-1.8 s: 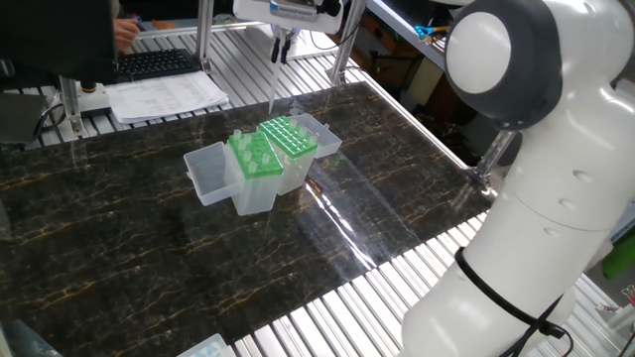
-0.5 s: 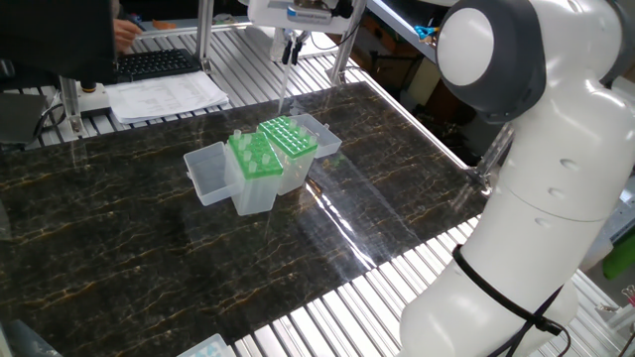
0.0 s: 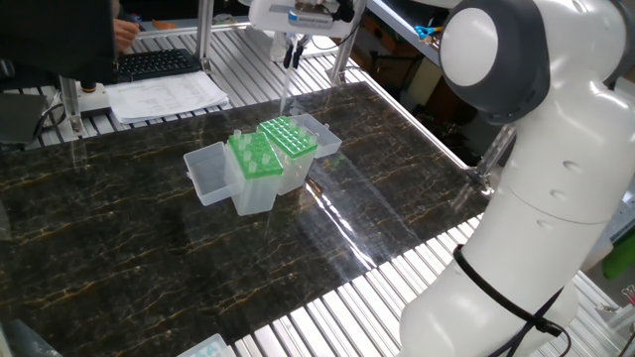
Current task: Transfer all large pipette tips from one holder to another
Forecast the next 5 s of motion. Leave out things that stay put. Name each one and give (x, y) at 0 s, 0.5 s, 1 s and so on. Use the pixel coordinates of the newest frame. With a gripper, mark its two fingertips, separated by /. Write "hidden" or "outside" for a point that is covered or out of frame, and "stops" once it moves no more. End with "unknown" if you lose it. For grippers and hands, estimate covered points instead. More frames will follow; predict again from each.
clear large pipette tip: (288, 82) (290, 86) (287, 98) (286, 100) (280, 127) (279, 140) stops
gripper: (290, 67)/(288, 67) (293, 71)/(290, 71) (291, 81)/(288, 81) (291, 84)/(288, 84) (291, 84)/(288, 84) (291, 84)/(288, 84) (307, 86)/(271, 84) (306, 95)/(269, 91) (306, 111)/(267, 103) (304, 119)/(266, 108) (297, 133)/(260, 118)

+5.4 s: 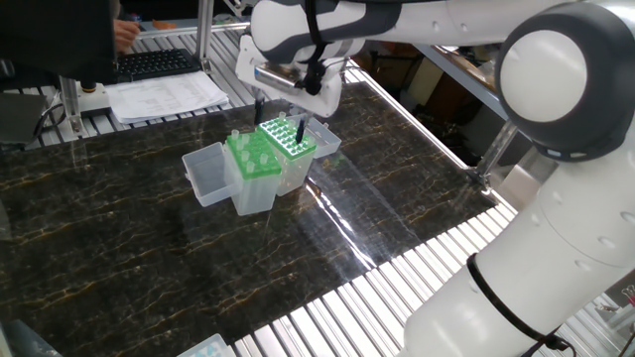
gripper: (295, 141)/(260, 125) (290, 150)/(257, 131) (284, 158)/(253, 137) (284, 158)/(253, 137) (284, 158)/(253, 137) (284, 158)/(253, 137) (267, 154)/(267, 154) (267, 155)/(267, 155) (267, 155)/(267, 155) (267, 155)/(267, 155) (280, 169)/(253, 146)

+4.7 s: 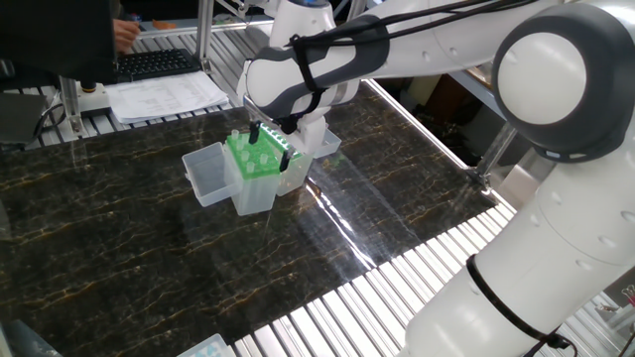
clear large pipette tip: (262, 178) (262, 178) (262, 178) (262, 178) (262, 178) (262, 178) (263, 178) (264, 179) (264, 177) (263, 172) (265, 165)
gripper: (280, 169)/(254, 145) (278, 171)/(253, 147) (278, 173)/(252, 149) (278, 174)/(252, 150) (278, 175)/(252, 151) (278, 175)/(252, 151) (278, 175)/(252, 151) (278, 175)/(252, 151) (266, 161)/(264, 159) (265, 154)/(263, 152) (268, 148)/(266, 147)

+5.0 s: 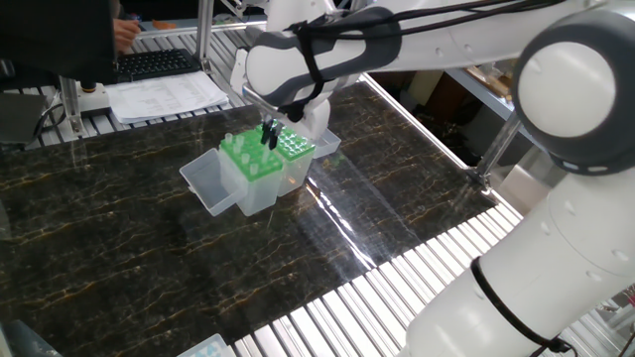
clear large pipette tip: (265, 165) (268, 159) (270, 150) (271, 143) (272, 135) (275, 124) (275, 115) (272, 105) (274, 101) (281, 98) (288, 95)
gripper: (268, 149)/(266, 147) (275, 140)/(272, 139) (277, 134)/(274, 132) (278, 123)/(275, 121) (280, 115)/(277, 114) (283, 105)/(280, 104) (282, 98)/(279, 97) (279, 84)/(276, 83) (282, 82)/(279, 81) (291, 77)/(288, 77) (299, 74)/(296, 74)

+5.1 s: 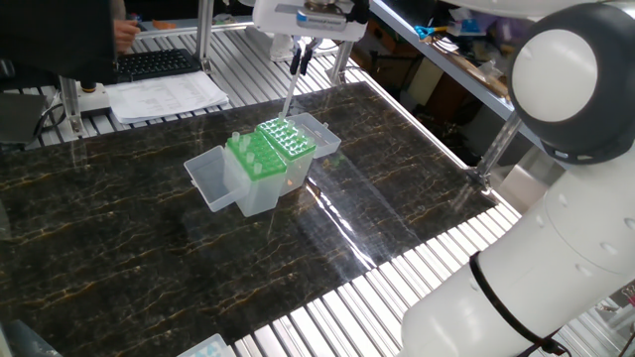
clear large pipette tip: (290, 94) (299, 94) (312, 93) (313, 96) (314, 106) (313, 108) (312, 110) (310, 114) (309, 119) (307, 124) (306, 129)
gripper: (299, 75)/(296, 74) (310, 72)/(307, 72) (321, 75)/(318, 75) (321, 80)/(318, 80) (322, 89)/(319, 89) (322, 91)/(319, 91) (320, 93)/(317, 93) (318, 96)/(316, 96) (319, 101)/(316, 101) (316, 106)/(314, 106) (315, 112)/(312, 113)

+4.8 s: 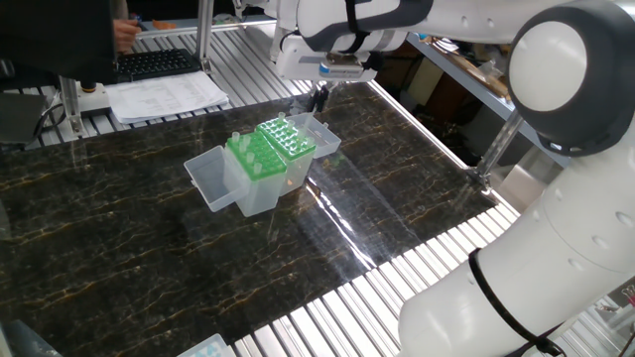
clear large pipette tip: (306, 128) (306, 131) (302, 140) (297, 151) stops
gripper: (314, 111)/(312, 111) (315, 114)/(313, 114) (315, 114)/(313, 114) (315, 114)/(313, 114) (315, 114)/(313, 114) (331, 116)/(295, 114) (328, 121)/(290, 114) (322, 128)/(284, 117) (313, 135)/(276, 120) (306, 139)/(271, 122) (289, 141)/(259, 121)

